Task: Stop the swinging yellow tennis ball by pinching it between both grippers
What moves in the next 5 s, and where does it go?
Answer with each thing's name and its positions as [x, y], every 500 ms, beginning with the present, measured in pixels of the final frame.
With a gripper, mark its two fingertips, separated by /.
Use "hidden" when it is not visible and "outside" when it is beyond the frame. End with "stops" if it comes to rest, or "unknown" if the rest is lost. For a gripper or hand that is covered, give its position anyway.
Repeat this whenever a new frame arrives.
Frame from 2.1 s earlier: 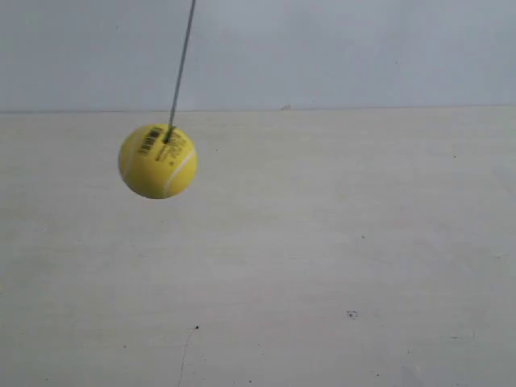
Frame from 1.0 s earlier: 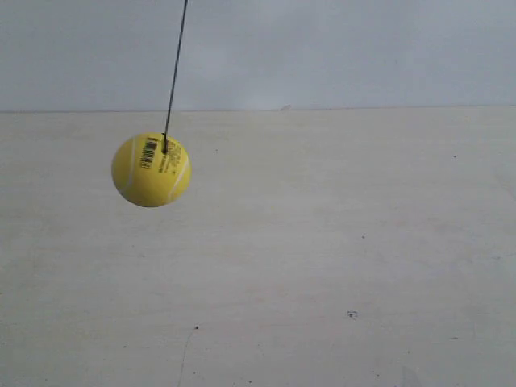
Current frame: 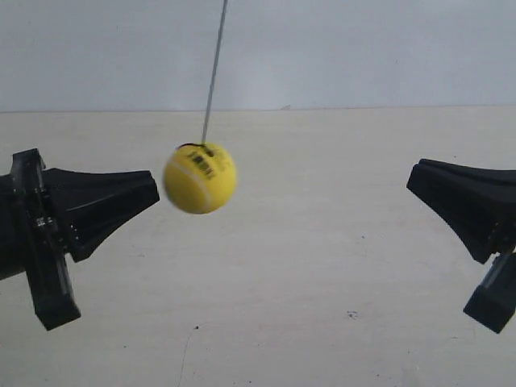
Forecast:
yellow tennis ball: [199, 178] [383, 151] [265, 186] [314, 213] [275, 190] [288, 201] [298, 184] [303, 194] [299, 210] [309, 227] [308, 226]
robot's left gripper: [154, 182]/[156, 186] [190, 183]/[192, 187] [188, 174]/[190, 178] [191, 179]/[193, 183] [217, 208]/[218, 213] [227, 201]/[229, 205] [250, 208]/[252, 213] [250, 201]/[251, 206] [253, 192]/[255, 197] [269, 212]/[271, 217] [268, 210]/[270, 215]
robot's right gripper: [409, 172]/[409, 172] [387, 175]/[387, 175] [391, 165]/[391, 165] [365, 173]/[365, 173] [360, 187]/[360, 187] [342, 197]/[342, 197] [342, 196]/[342, 196] [346, 193]/[346, 193] [346, 187]/[346, 187] [339, 197]/[339, 197] [339, 197]/[339, 197]

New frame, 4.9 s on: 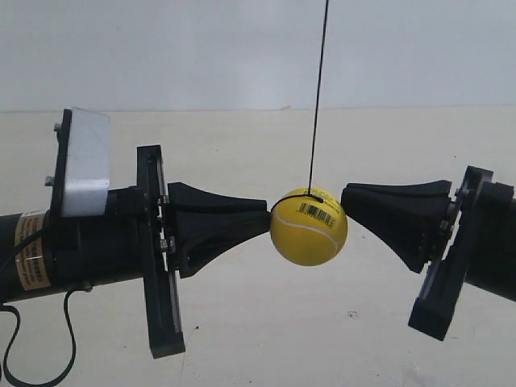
yellow tennis ball: [309, 227] [305, 224] [302, 224] [296, 228] [291, 232] [285, 236] [273, 258] [247, 234] [252, 260] [257, 267] [255, 269]
robot's left gripper: [269, 212]/[271, 217] [266, 206]/[268, 211] [263, 205]/[265, 209] [232, 165]/[234, 169] [133, 87]/[137, 90] [11, 29]/[15, 32] outside stops
robot's right gripper: [339, 197]/[339, 197] [339, 197]/[339, 197] [338, 199]/[338, 199] [388, 166]/[388, 166] [476, 129]/[476, 129] outside outside stops

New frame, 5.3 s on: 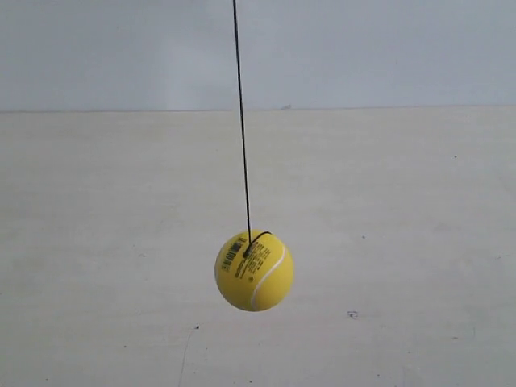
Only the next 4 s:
yellow tennis ball: [254, 270] [255, 273] [256, 276] [251, 274] [253, 285] [252, 280] [251, 286] [252, 277] [247, 291]

